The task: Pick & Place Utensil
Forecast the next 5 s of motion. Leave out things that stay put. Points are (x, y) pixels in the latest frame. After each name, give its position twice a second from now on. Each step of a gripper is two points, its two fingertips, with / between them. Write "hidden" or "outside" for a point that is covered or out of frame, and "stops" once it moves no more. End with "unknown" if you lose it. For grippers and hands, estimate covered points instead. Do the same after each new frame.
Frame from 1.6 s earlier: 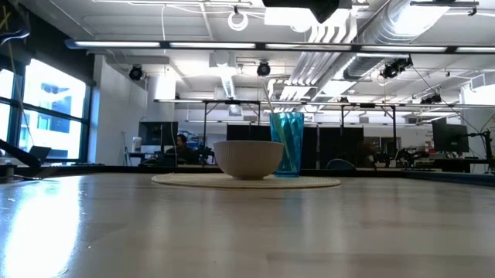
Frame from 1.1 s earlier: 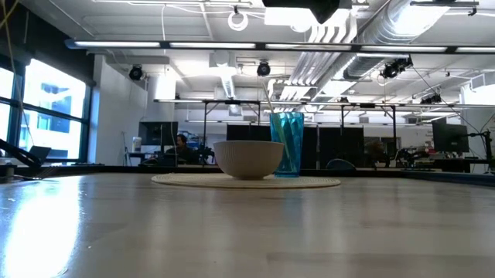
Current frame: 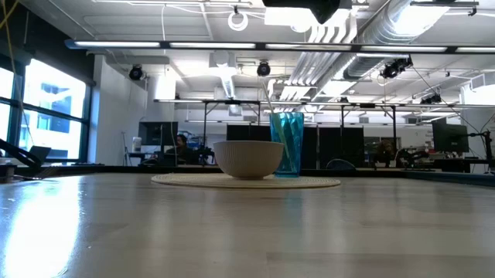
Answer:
purple-handled spoon: hidden hidden (104, 83) (208, 97) (230, 126) (234, 128) (234, 134) (237, 137) (237, 137) (232, 122) (215, 114)
robot's left gripper: outside outside (135, 82)/(135, 81) (212, 100)/(213, 98) (236, 127)/(238, 126) (238, 128)/(240, 127) (237, 135)/(239, 134) (241, 135)/(243, 134) (241, 135)/(244, 134) (238, 121)/(240, 120) (218, 120)/(220, 120)
robot's right gripper: outside outside outside/(330, 7) (358, 38)/(351, 49) (362, 44)/(354, 54) (360, 44)/(352, 53) (360, 44)/(352, 53) (361, 43)/(353, 53) (361, 43)/(353, 53) (359, 44)/(351, 53) (327, 55)/(325, 57)

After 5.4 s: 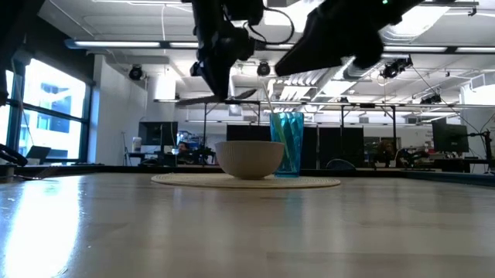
purple-handled spoon: (217, 99) (211, 98) (196, 97) (193, 92) (197, 83) (201, 74) (203, 70) (211, 69) (212, 72) (213, 78) (220, 92)
robot's left gripper: (221, 101)/(223, 100) (216, 101)/(218, 100) (199, 103)/(200, 101) (198, 97)/(197, 95) (201, 96)/(200, 94) (193, 85)/(190, 81) (184, 85)/(175, 77) (177, 84)/(167, 79) (174, 85)/(167, 79) (173, 83)/(169, 79) (181, 92)/(179, 90)
robot's right gripper: (276, 71)/(276, 69) (251, 85)/(251, 76) (244, 89)/(243, 80) (241, 96)/(238, 86) (237, 89)/(237, 87) (240, 81)/(240, 80) (243, 78)/(243, 78) (248, 77)/(248, 77) (249, 78)/(249, 78) (249, 81)/(248, 77) (289, 72)/(286, 55)

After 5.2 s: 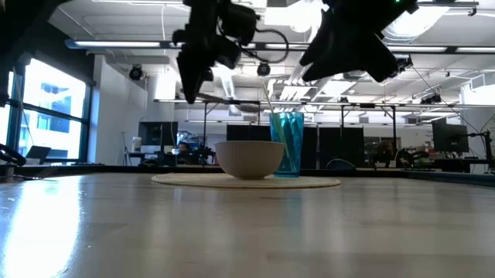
purple-handled spoon: (225, 101) (235, 116) (239, 129) (242, 135) (246, 135) (245, 135) (241, 138) (241, 141) (236, 145) (230, 151) (230, 150)
robot's left gripper: (190, 102)/(188, 101) (201, 122)/(200, 121) (212, 128)/(211, 128) (212, 136)/(211, 136) (216, 137)/(215, 137) (219, 137)/(219, 137) (212, 139)/(211, 139) (212, 142)/(212, 141) (213, 142)/(212, 141) (208, 136)/(208, 135) (188, 94)/(189, 92)
robot's right gripper: (304, 78)/(302, 64) (317, 87)/(314, 75) stops

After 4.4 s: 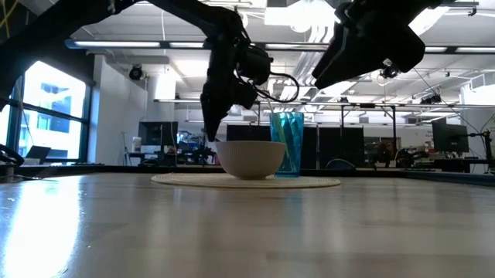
metal fork: (28, 178) (28, 178) (28, 178) (28, 178) (28, 178) (26, 178) (26, 177) (47, 176) (87, 174) (124, 174) (169, 186)
robot's left gripper: (210, 140)/(209, 140) (191, 102)/(192, 100) (115, 99)/(117, 97) (20, 147)/(21, 148) (2, 160)/(5, 164) (14, 166)/(21, 170) (3, 176)/(10, 179) (30, 176)/(32, 176) (110, 164)/(110, 164) (149, 164)/(150, 164) (181, 186)/(180, 186)
robot's right gripper: (317, 86)/(315, 76) (317, 85)/(315, 76) (317, 71)/(315, 65) (279, 54)/(280, 53) (276, 56)/(276, 57) (276, 56)/(276, 57) (280, 61)/(279, 62) (279, 60)/(279, 60) (276, 54)/(276, 56) (273, 48)/(273, 52) (291, 65)/(285, 70)

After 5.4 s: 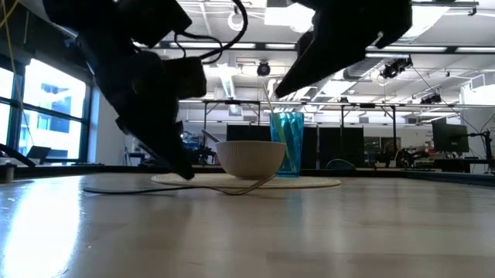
metal fork: (182, 188) (182, 188) (182, 188) (188, 188) (203, 188) (279, 188) (297, 188) (295, 188) (236, 87) (237, 100) (244, 132)
robot's left gripper: (185, 177)/(183, 174) (147, 132)/(143, 130) (106, 138)/(102, 136) (97, 147)/(93, 146) (106, 142)/(103, 142) (104, 140)/(101, 138) (103, 140)/(100, 139) (118, 86)/(116, 82) stops
robot's right gripper: (282, 89)/(277, 94) (196, 128)/(200, 131) (142, 179)/(151, 174) (180, 203)/(184, 198) (190, 202)/(191, 202) (288, 198)/(288, 198) (282, 199)/(282, 198) (272, 197)/(272, 197) (233, 91)/(233, 91) (236, 96)/(236, 96) (243, 130)/(243, 130)

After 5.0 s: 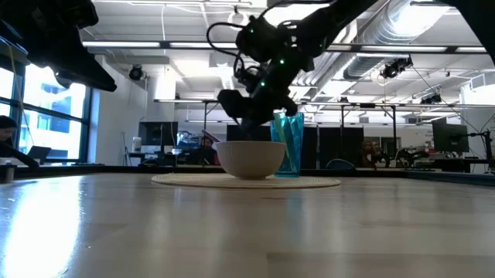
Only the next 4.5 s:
metal fork: (244, 132) (241, 139) (241, 143) (241, 140) (239, 146) (240, 149) stops
robot's left gripper: (115, 83)/(113, 79) (117, 83)/(115, 79) (118, 82)/(116, 78) (118, 82)/(117, 78) (118, 81)/(117, 78) (118, 82)/(117, 78) (116, 83)/(114, 79) (115, 84)/(113, 80) (115, 84)/(113, 81) (104, 89)/(99, 84)
robot's right gripper: (243, 130)/(243, 130) (237, 135)/(238, 135) (238, 140)/(238, 140) (237, 135)/(237, 135) (231, 140)/(231, 140) (235, 146)/(236, 146) (231, 141)/(236, 142) (239, 108)/(242, 108) (300, 80)/(300, 80) (360, 53)/(360, 53)

